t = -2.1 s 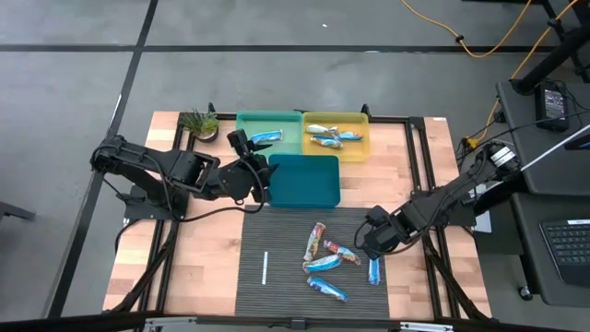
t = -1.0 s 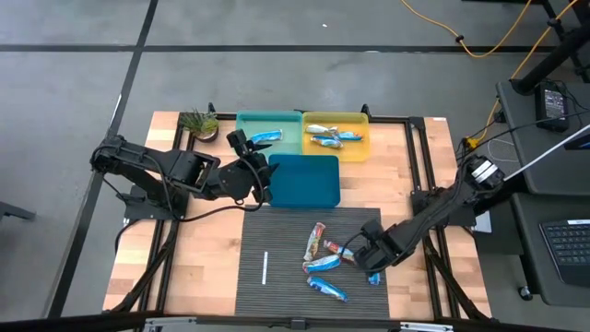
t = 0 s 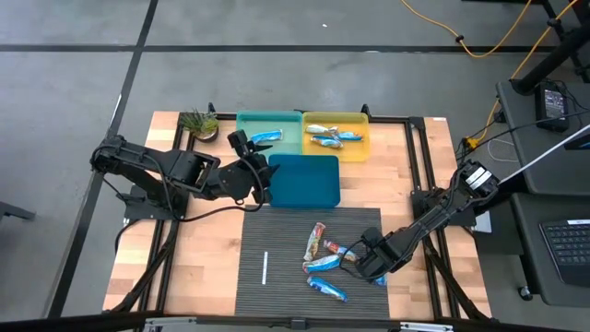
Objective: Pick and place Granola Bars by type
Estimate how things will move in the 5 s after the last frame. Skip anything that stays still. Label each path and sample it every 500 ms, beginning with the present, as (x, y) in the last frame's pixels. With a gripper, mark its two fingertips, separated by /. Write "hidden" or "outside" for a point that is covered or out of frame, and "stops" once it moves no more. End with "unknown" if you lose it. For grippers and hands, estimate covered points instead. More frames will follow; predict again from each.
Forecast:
blue granola bar: (376, 272) (378, 270) (381, 258) (384, 239) (377, 205) (360, 178) (342, 154) (323, 163) (318, 173) (317, 178) (316, 182)
robot's right gripper: (376, 259)/(380, 256) (380, 258)/(383, 256) (384, 245)/(386, 243) (385, 229)/(387, 227) (373, 198)/(375, 195) (356, 173)/(357, 170) (336, 152)/(336, 149) (317, 161)/(317, 158) (311, 175)/(311, 172) (313, 182)/(313, 179) (315, 184)/(314, 182)

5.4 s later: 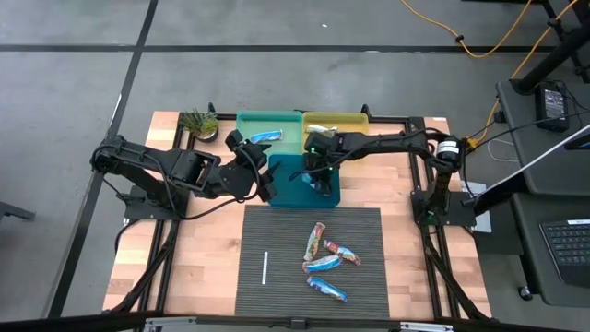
robot's left gripper: (272, 146)/(282, 161) (272, 146)/(281, 161) (271, 147)/(280, 163) (273, 152)/(281, 168) (275, 156)/(282, 173) stops
robot's right gripper: (311, 183)/(311, 176) (314, 179)/(314, 170) (333, 190)/(331, 179) (341, 235)/(335, 223) (338, 269)/(331, 257) (339, 300)/(334, 288) (332, 298)/(331, 284) (329, 299)/(335, 280) (328, 294)/(335, 278) (333, 290)/(336, 285) (341, 289)/(342, 288)

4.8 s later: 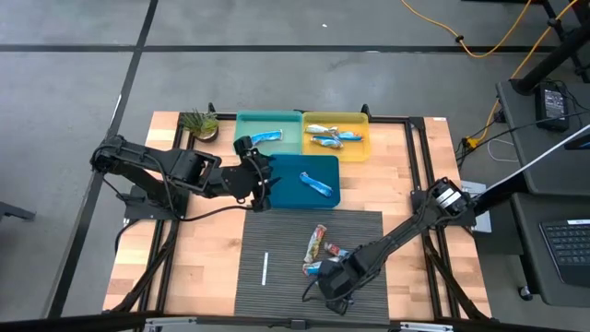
blue granola bar: (330, 288) hidden (332, 188) (331, 185) (326, 175) (312, 171) (308, 177) (307, 184) (308, 188) stops
robot's left gripper: (276, 159)/(282, 176) (276, 159)/(282, 176) (276, 159)/(282, 176) (278, 156)/(283, 173) (275, 149)/(282, 165) (273, 140)/(282, 154) (273, 139)/(282, 154) (273, 139)/(281, 154) (273, 139)/(281, 154) (274, 142)/(282, 157) (277, 152)/(284, 168)
robot's right gripper: (338, 293)/(339, 291) (348, 262)/(348, 260) (337, 212)/(338, 211) (335, 182)/(336, 180) (332, 175)/(332, 174) (314, 169)/(314, 167) (309, 183)/(309, 182) (310, 186)/(310, 185) (314, 189)/(314, 188) (309, 188)/(312, 180) (329, 161)/(333, 152)

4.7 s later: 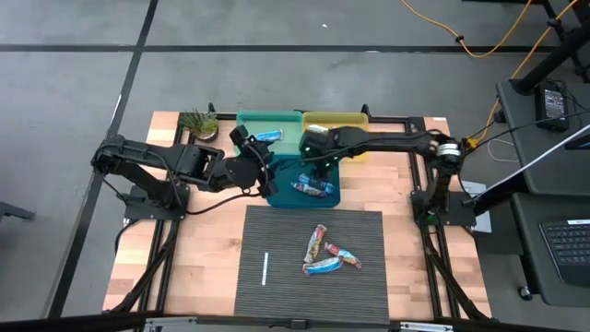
brown and red granola bar: (315, 243) (315, 243) (315, 243) (315, 243) (315, 243) (315, 243) (315, 243) (315, 243) (317, 243) (318, 233) (321, 217)
robot's left gripper: (274, 144)/(283, 159) (280, 159)/(285, 176) (291, 185)/(293, 201) (314, 206)/(318, 219) (323, 229)/(328, 243) (312, 225)/(320, 237) (313, 231)/(320, 243) (316, 232)/(323, 243) (314, 232)/(322, 241) (319, 236)/(320, 237) (324, 207)/(325, 209)
robot's right gripper: (314, 177)/(317, 167) (345, 163)/(348, 154) (357, 183)/(357, 177) (357, 184)/(356, 177) (361, 199)/(358, 192) (365, 206)/(362, 200) stops

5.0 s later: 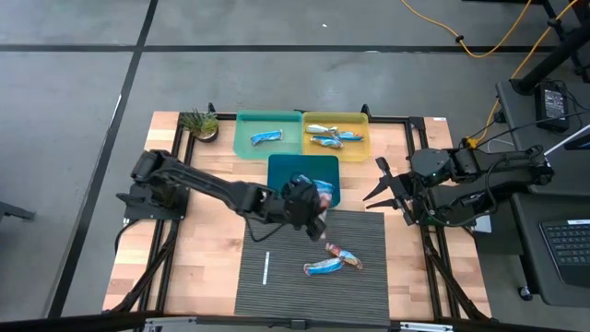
brown and red granola bar: (321, 217) (301, 187) (281, 157) (267, 130) (256, 119) (254, 121) (251, 122) (250, 128) (249, 134) stops
robot's left gripper: (324, 207)/(325, 209) (310, 185)/(311, 186) (276, 152)/(278, 154) (266, 133)/(267, 135) (251, 108)/(252, 110) (254, 112)/(255, 113) (256, 119)/(257, 120) (254, 124)/(254, 126) (251, 130)/(252, 132) (250, 129)/(253, 133) (258, 125)/(262, 131)
robot's right gripper: (367, 208)/(364, 201) (367, 207)/(364, 201) (361, 190)/(360, 184) stops

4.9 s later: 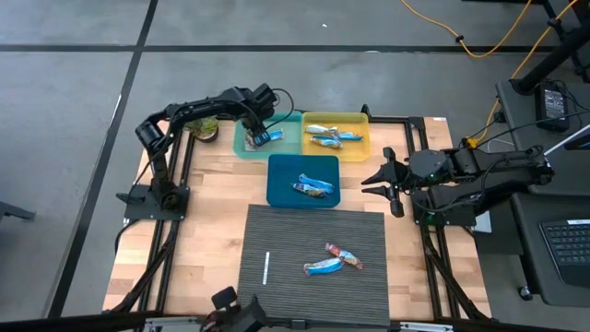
robot's left gripper: (256, 126)/(259, 132) (270, 127)/(273, 133) (281, 158)/(281, 166) (289, 196)/(286, 205) (303, 231)/(300, 240) (322, 258)/(319, 268) (317, 261)/(315, 275) (317, 262)/(315, 279) (315, 263)/(315, 278) (313, 266)/(313, 271) (310, 284)/(310, 286)
robot's right gripper: (362, 191)/(362, 185) (362, 191)/(362, 184) (362, 191)/(362, 184) (362, 190)/(362, 184) (367, 195)/(367, 189) (368, 200)/(367, 193) (369, 203)/(368, 197) (371, 206)/(369, 200) stops

